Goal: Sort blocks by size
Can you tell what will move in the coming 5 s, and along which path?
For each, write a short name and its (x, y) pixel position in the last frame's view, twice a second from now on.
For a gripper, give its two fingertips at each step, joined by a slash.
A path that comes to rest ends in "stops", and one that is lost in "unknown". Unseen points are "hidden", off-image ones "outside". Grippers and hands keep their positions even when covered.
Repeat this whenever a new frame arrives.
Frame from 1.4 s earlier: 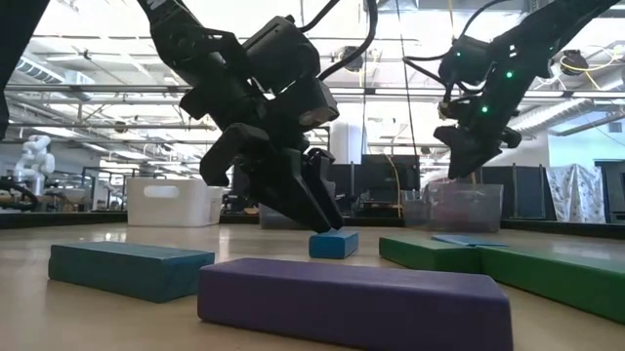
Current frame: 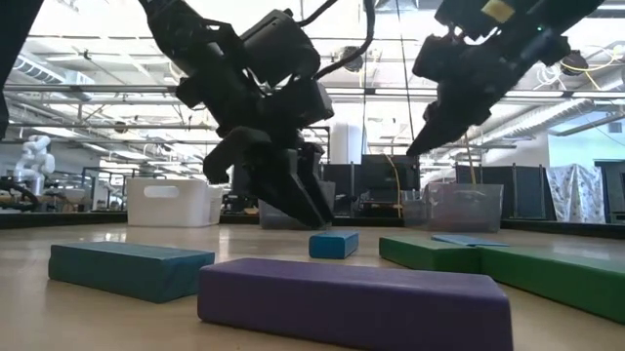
blue block: (469, 250) (469, 250) (469, 251) (467, 252) (455, 250) (457, 226) (450, 197) (442, 168) (437, 151) (439, 177) (441, 199)
small green block: (429, 255) (427, 255) (426, 255) (420, 255) (402, 254) stops
robot's left gripper: (330, 221)/(319, 226) (318, 227)/(307, 232) (311, 232)/(303, 236) (297, 238)/(289, 244) stops
robot's right gripper: (412, 148)/(409, 154) (440, 177)/(414, 174) (485, 227)/(438, 221) (489, 272)/(438, 264) (476, 272)/(449, 268) (481, 222)/(459, 221) (459, 149)/(445, 149) (443, 141)/(438, 140) (439, 151)/(440, 150) (442, 181)/(446, 180) (442, 213)/(447, 211)

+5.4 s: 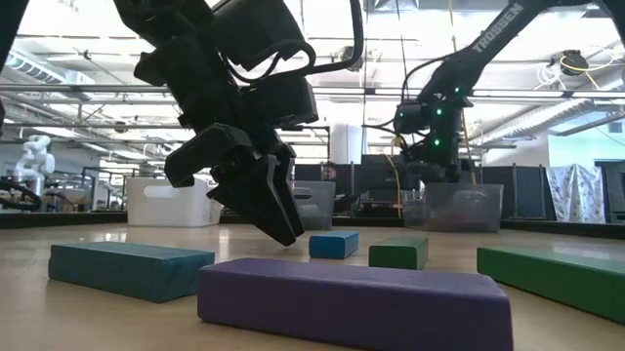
teal block: (131, 270) (131, 270) (131, 270) (131, 270) (131, 270) (131, 270) (131, 270) (139, 267) (152, 263) (165, 258) (207, 232)
robot's left gripper: (299, 235)/(290, 243) (303, 232)/(295, 240) (305, 225)/(300, 235) (299, 204)/(289, 213) (307, 151)/(296, 156) (308, 131)/(297, 134) (212, 103)/(169, 82) (165, 196)/(89, 188) (145, 276)/(55, 279) (146, 276)/(122, 278) (257, 224)/(248, 225)
robot's right gripper: (435, 210)/(444, 208) (436, 166)/(444, 165) (422, 139)/(423, 140) (402, 124)/(397, 127) (404, 166)/(385, 167) (380, 205)/(356, 200) (351, 189)/(331, 183) (343, 183)/(327, 181) (359, 190)/(340, 187) (359, 190)/(340, 187) (360, 188)/(348, 191)

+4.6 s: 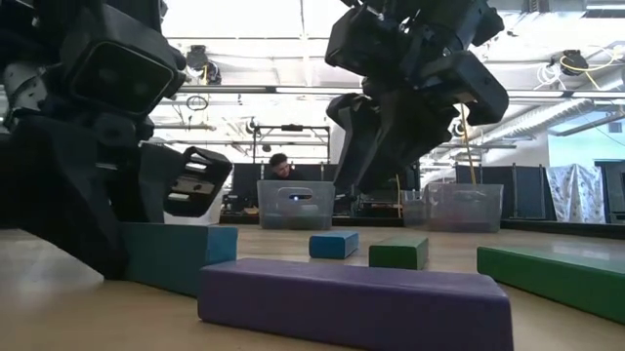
teal block: (168, 257) (217, 226) (266, 195) (315, 164) (359, 153) (390, 118) (420, 135) (436, 175) hidden hidden hidden
robot's left gripper: (150, 275)/(125, 277) (272, 213)/(266, 214) (304, 185)/(301, 184) (312, 172)/(310, 171) (312, 180)/(308, 178) (304, 196)/(299, 196) (295, 210)/(289, 212) (290, 219)/(284, 224) (283, 227)/(276, 235) stops
robot's right gripper: (358, 190)/(340, 187) (357, 181)/(344, 186) (338, 165)/(326, 172) (334, 175)/(333, 176) (379, 182)/(378, 182) (397, 128)/(396, 129) (427, 141)/(427, 140) (436, 181)/(438, 181) (438, 194)/(443, 193) (433, 173)/(440, 173) (406, 122)/(412, 127)

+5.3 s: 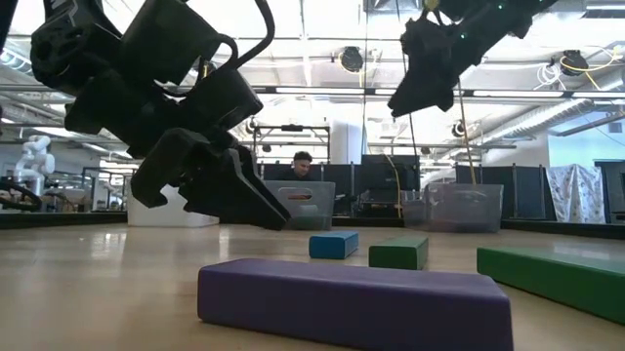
blue block: (334, 244) (334, 244) (334, 244) (331, 244) (323, 244) (319, 244) (335, 216) (359, 155) (390, 124) (438, 169) (454, 198)
robot's left gripper: (288, 221)/(282, 227) (283, 173)/(272, 171) (261, 186)/(254, 189) (258, 191)/(250, 193) (258, 190)/(251, 193) (257, 192)/(250, 194) stops
robot's right gripper: (388, 107)/(392, 114) (350, 117)/(345, 121) (323, 173)/(308, 171) (343, 215)/(317, 208) (351, 247)/(312, 237) (345, 255)/(323, 250) (370, 222)/(357, 221) (371, 160)/(366, 162) (398, 121)/(397, 123) (436, 173)/(439, 173) (446, 197)/(452, 197)

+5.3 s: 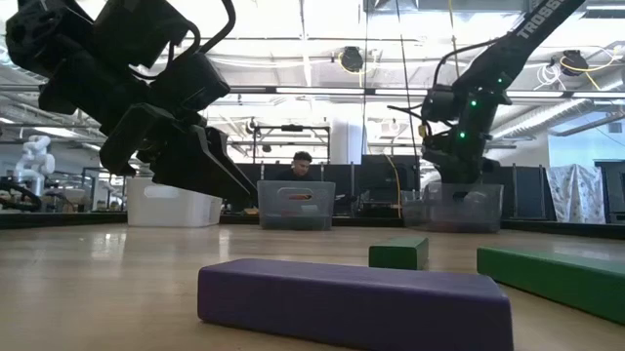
robot's left gripper: (254, 196)/(247, 199) (254, 196)/(247, 199) (255, 195)/(248, 198) (252, 195)/(238, 200) (230, 165)/(194, 164) (210, 71)/(138, 53) (265, 161)/(106, 139) (301, 248)/(144, 239) (306, 268)/(202, 301) (279, 270)/(207, 297) (297, 329)/outside
robot's right gripper: (446, 205)/(454, 205) (443, 202)/(452, 202) (421, 163)/(429, 165) (393, 117)/(396, 124) (384, 72)/(380, 90) (391, 94)/(395, 115) (411, 74)/(414, 101) (409, 71)/(412, 99) (420, 58)/(422, 89) (420, 28)/(424, 67) (421, 29)/(424, 67)

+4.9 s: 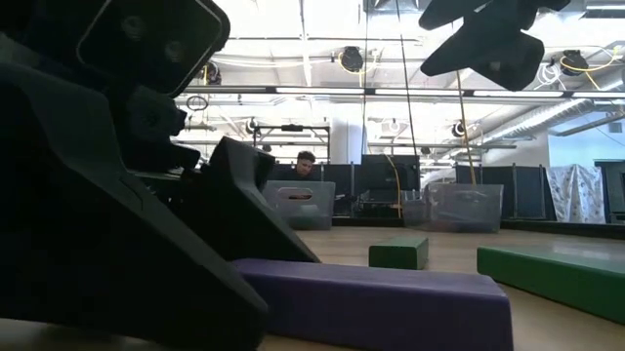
purple block: (355, 304) (355, 290) (380, 177) (386, 117) (388, 94) (385, 105) (390, 108) (407, 101) (432, 124) (445, 166) (453, 192)
robot's left gripper: (304, 320)/outside (307, 307)/(288, 328) (350, 189)/(353, 191) (363, 128)/(367, 123) (364, 97)/(370, 89) (361, 107)/(370, 95) (335, 142)/(343, 137) (332, 149)/(339, 148) (326, 159)/(332, 159) (324, 163)/(330, 165) (323, 164)/(328, 167)
robot's right gripper: (422, 28)/(425, 66) (414, 99)/(413, 123) (390, 86)/(373, 109) (373, 89)/(356, 119) (373, 96)/(361, 116) (367, 104)/(362, 114) (380, 132)/(380, 135) (404, 113)/(408, 114) (428, 131)/(433, 131) (437, 171)/(442, 172) (435, 202)/(442, 202)

